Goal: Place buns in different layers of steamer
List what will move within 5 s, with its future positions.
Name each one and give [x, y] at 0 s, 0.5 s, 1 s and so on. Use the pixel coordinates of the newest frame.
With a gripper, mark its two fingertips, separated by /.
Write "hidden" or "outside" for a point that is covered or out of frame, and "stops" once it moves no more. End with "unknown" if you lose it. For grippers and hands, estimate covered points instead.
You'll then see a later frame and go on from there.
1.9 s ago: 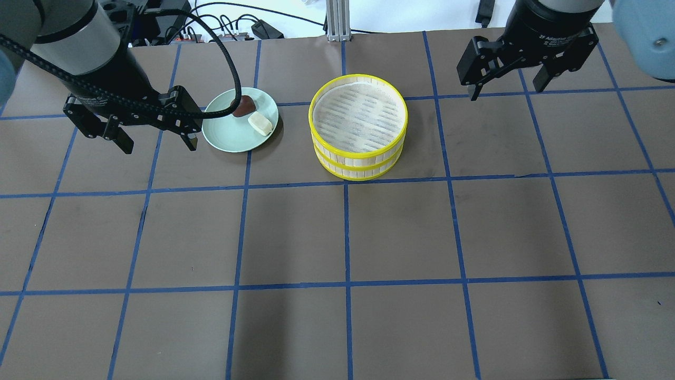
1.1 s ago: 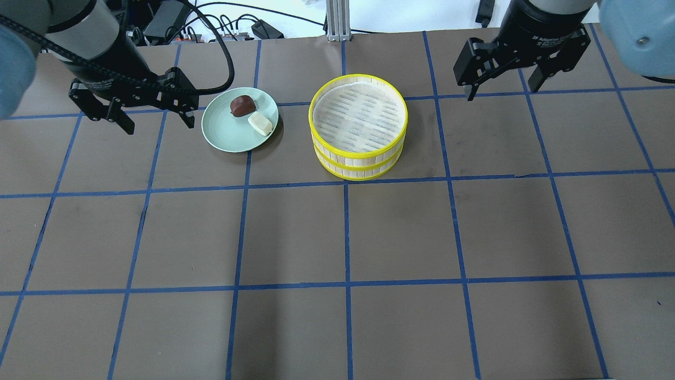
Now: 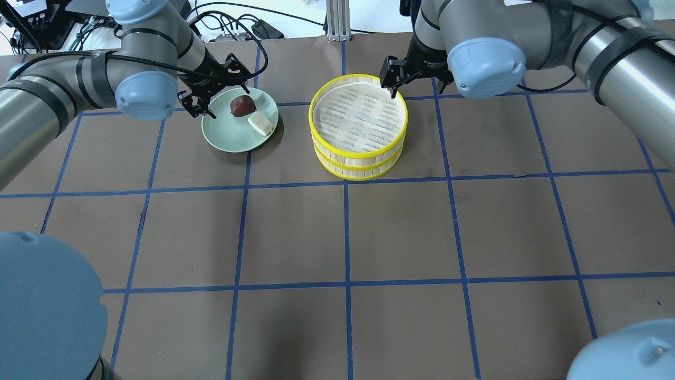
white bun: [260, 123] [260, 123] [260, 123] [260, 123] [259, 123] [257, 115] [255, 103] [262, 96] [313, 114] [339, 121] [351, 123]
yellow-rimmed steamer layer: [359, 121] [359, 121] [359, 121] [357, 123] [356, 125] [376, 121] [406, 114] [437, 108] [479, 109] [493, 110] [492, 111]
yellow-rimmed steamer layer: [359, 136] [359, 136] [359, 136] [356, 138] [353, 142] [351, 143] stops
robot's left gripper: [217, 115]/[247, 92] [234, 120]/[259, 98] [239, 127]/[264, 104] [243, 132]/[265, 113] [252, 127]/[260, 121] [249, 111]/[252, 108] [240, 98]/[243, 96] [257, 87]/[259, 85] [308, 100]/[311, 99] [336, 124]/[343, 119] [318, 125]/[349, 108]
robot's right gripper: [395, 93]/[437, 91] [385, 101]/[425, 100] [382, 111]/[420, 110] [382, 116]/[418, 115] [396, 118]/[407, 118] [405, 120]/[409, 120] [431, 108]/[435, 108] [495, 96]/[499, 96] [547, 94]/[552, 93] stops

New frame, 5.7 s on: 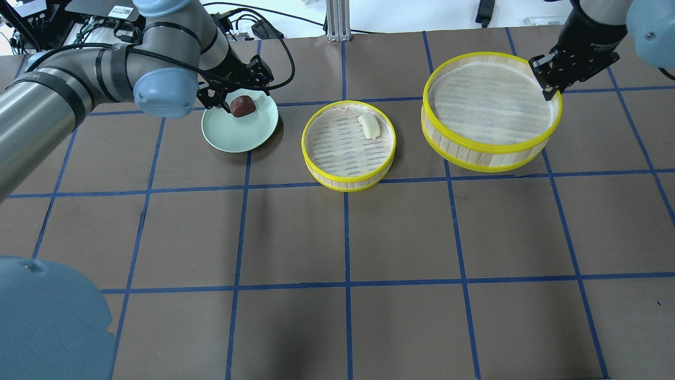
brown bun: [243, 106] [243, 106] [243, 106] [243, 106] [243, 106] [243, 106] [242, 106] [240, 105] [237, 103] [233, 100] [230, 98]
yellow-rimmed steamer layer: [491, 112] [491, 112] [487, 111] [470, 109] [439, 109] [408, 110] [371, 112] [360, 116] [354, 121] [348, 126] [346, 127]
robot's left gripper: [233, 110]/[268, 94] [209, 112]/[244, 98] [215, 114]/[247, 101] [220, 113]/[251, 100] [223, 114]/[253, 102] [225, 116]/[254, 104] [228, 113]/[253, 104] [237, 110]/[245, 106] [233, 104]/[238, 102] [229, 102]/[234, 100] [227, 99]/[232, 97]
robot's right gripper: [547, 96]/[551, 96] [546, 97]/[551, 96] [544, 96]/[549, 96] [524, 96]/[528, 95] [493, 97]/[497, 97] [467, 101]/[471, 101] [421, 107]/[425, 107] [411, 111]/[415, 111] [399, 120]/[403, 120] [395, 124]/[398, 124] [394, 125]/[398, 125]

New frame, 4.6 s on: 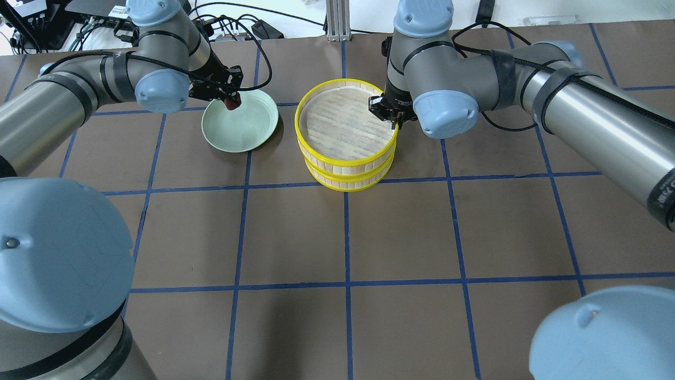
brown bun: [232, 99] [230, 97] [229, 98] [228, 100] [227, 102] [226, 101] [225, 98] [232, 89] [305, 99] [329, 110] [347, 121]
robot's left gripper: [229, 102]/[234, 100] [227, 99]/[232, 97] [227, 101]/[232, 98] [225, 102]/[231, 99] [224, 103]/[230, 101] [223, 103]/[229, 101] [222, 100]/[227, 98] [228, 90]/[234, 87] [299, 99]/[305, 95] [328, 112]/[339, 104] [318, 116]/[349, 91]
robot's right gripper: [395, 125]/[398, 125] [394, 125]/[398, 125] [394, 125]/[398, 125] [395, 125]/[399, 125] [396, 125]/[400, 125] [392, 127]/[403, 127] [383, 115]/[416, 117] [416, 103]/[462, 101] [462, 103]/[519, 98] [466, 107]/[523, 97] [466, 108]/[523, 98]

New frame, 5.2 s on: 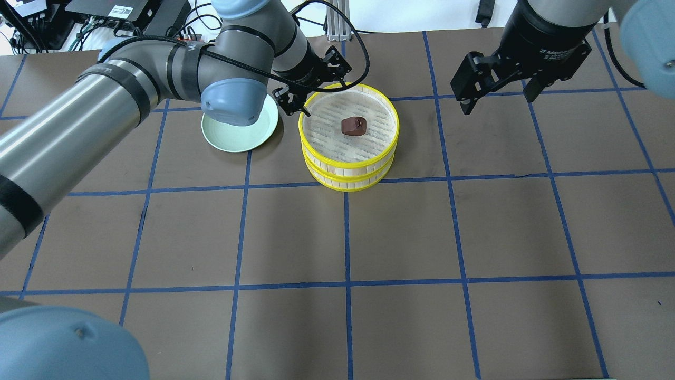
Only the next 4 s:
robot's left gripper: [311, 113]/[344, 88] [239, 105]/[279, 88] [161, 116]/[213, 105] [138, 149]/[197, 138] [138, 159]/[197, 149] [152, 145]/[208, 138] [156, 141]/[211, 133] [158, 143]/[213, 136] [161, 145]/[216, 138]

